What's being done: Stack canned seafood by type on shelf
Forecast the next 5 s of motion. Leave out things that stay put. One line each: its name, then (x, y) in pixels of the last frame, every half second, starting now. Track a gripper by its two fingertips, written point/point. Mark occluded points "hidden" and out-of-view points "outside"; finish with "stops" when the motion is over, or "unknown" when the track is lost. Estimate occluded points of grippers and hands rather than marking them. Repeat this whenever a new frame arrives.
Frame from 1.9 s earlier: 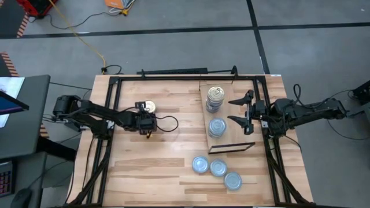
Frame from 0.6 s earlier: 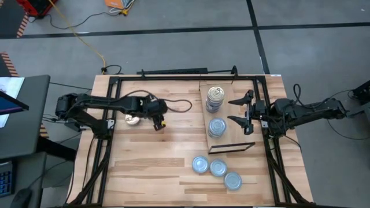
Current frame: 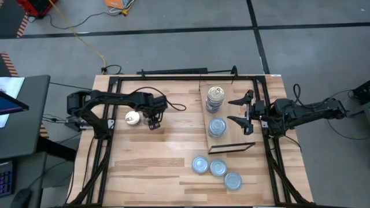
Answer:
gold pull-tab can: (150, 115) (154, 114) (187, 101) (205, 95) (216, 94) (217, 93) (217, 91) stops
robot's left gripper: (152, 113)/(154, 121) (158, 113)/(160, 118) (190, 96)/(193, 100) (207, 89)/(209, 92) (220, 88)/(222, 90) (218, 86)/(221, 88) (218, 84)/(222, 88) (216, 87)/(221, 92) (213, 85)/(218, 93) (214, 84)/(219, 93) (212, 77)/(217, 88)
robot's right gripper: (228, 116)/(229, 102) (228, 116)/(229, 102) (228, 116)/(228, 102) (232, 114)/(234, 100) (236, 113)/(237, 99) stops

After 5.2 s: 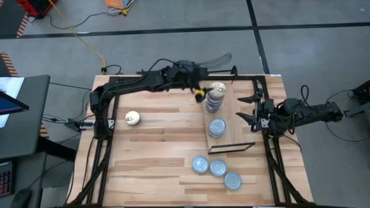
robot's left gripper: (210, 77)/(214, 90) (194, 119)/(195, 132) (175, 122)/(178, 134) (170, 122)/(172, 135) (170, 121)/(173, 132) (174, 127)/(175, 138) (177, 131)/(178, 142) stops
robot's right gripper: (236, 113)/(237, 99) (235, 118)/(235, 104) (218, 140)/(216, 125) (209, 172)/(210, 156) (225, 184)/(227, 170) (245, 185)/(249, 174) (242, 181)/(247, 172) (241, 180)/(246, 172) (243, 178)/(248, 170) (245, 180)/(251, 172) (239, 183)/(244, 174)

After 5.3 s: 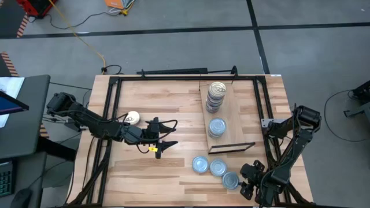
silver-blue can: (230, 181) (230, 181) (232, 173) (234, 163) (234, 161) (233, 160) (232, 159) (232, 160) (232, 160) (234, 166) (236, 170)
robot's right gripper: (239, 184)/(244, 175) (237, 185)/(242, 176) (242, 180)/(248, 172) (254, 175)/(262, 168) (239, 177)/(243, 166) (237, 173)/(238, 167) (235, 175)/(236, 169) (232, 171)/(233, 164) (234, 171)/(234, 170) (235, 173)/(235, 172) (234, 175)/(234, 174)

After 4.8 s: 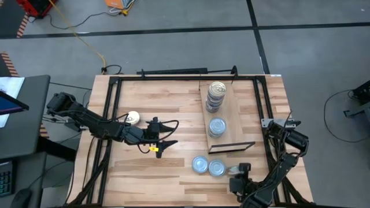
silver-blue can: (235, 170) (237, 169) (250, 169) (258, 169) hidden hidden hidden (241, 160) (228, 138) (218, 120) (217, 123)
robot's right gripper: (235, 176)/(235, 174) (233, 179)/(233, 177) (240, 180)/(241, 169) (244, 178)/(242, 164) (252, 176)/(251, 162) (255, 175)/(254, 162) (252, 176)/(252, 169) (238, 165)/(238, 158) (228, 131)/(228, 125) (218, 120)/(220, 116) (221, 124)/(222, 120)

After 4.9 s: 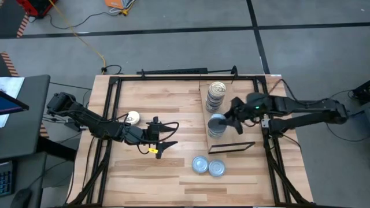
robot's left gripper: (176, 130)/(178, 141) (176, 127)/(179, 138) (176, 127)/(179, 138) (176, 127)/(179, 138) (177, 128)/(179, 139) (183, 142)/(185, 153) (194, 146)/(197, 156) (197, 148)/(199, 156) (199, 149)/(199, 157) (198, 149)/(198, 157) (193, 146)/(194, 154)
robot's right gripper: (219, 123)/(219, 118) (222, 122)/(223, 120) (219, 124)/(221, 121) (223, 123)/(226, 120) (225, 121)/(229, 117) (237, 120)/(240, 114) (238, 122)/(238, 110) (234, 131)/(235, 119) (236, 128)/(238, 116) (235, 121)/(238, 109) (236, 121)/(239, 108)

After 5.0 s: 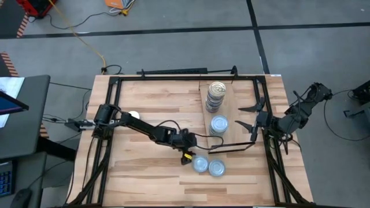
silver-blue can: (200, 164) (200, 164) (200, 164) (199, 162) (183, 143) hidden (164, 122) stops
robot's left gripper: (193, 146)/(194, 154) (189, 145)/(190, 152) (194, 152)/(196, 159) (192, 154)/(194, 161) (169, 130)/(172, 137) (164, 119)/(167, 125) (164, 117)/(166, 121) (165, 114)/(167, 118) (166, 125)/(167, 130) (162, 127)/(163, 134) (162, 130)/(162, 137)

